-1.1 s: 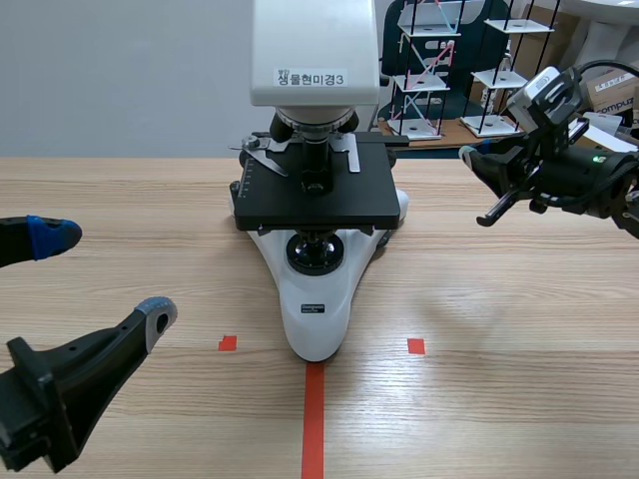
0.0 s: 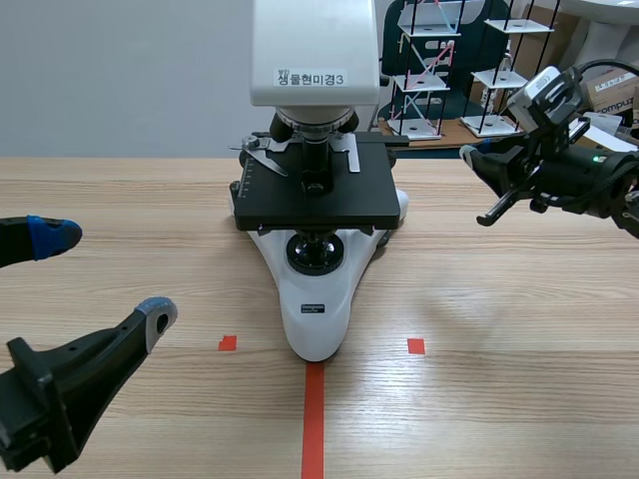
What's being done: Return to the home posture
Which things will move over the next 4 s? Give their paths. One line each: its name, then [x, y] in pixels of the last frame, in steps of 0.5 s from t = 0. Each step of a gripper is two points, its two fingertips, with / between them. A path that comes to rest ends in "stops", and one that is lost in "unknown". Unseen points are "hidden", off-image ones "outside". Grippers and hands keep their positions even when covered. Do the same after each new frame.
robot's right gripper: [476, 143]/[476, 143] [476, 143]/[476, 143] [477, 208]/[512, 184] [493, 220]/[579, 169] [468, 284]/[556, 221] [448, 315]/[544, 232] stops

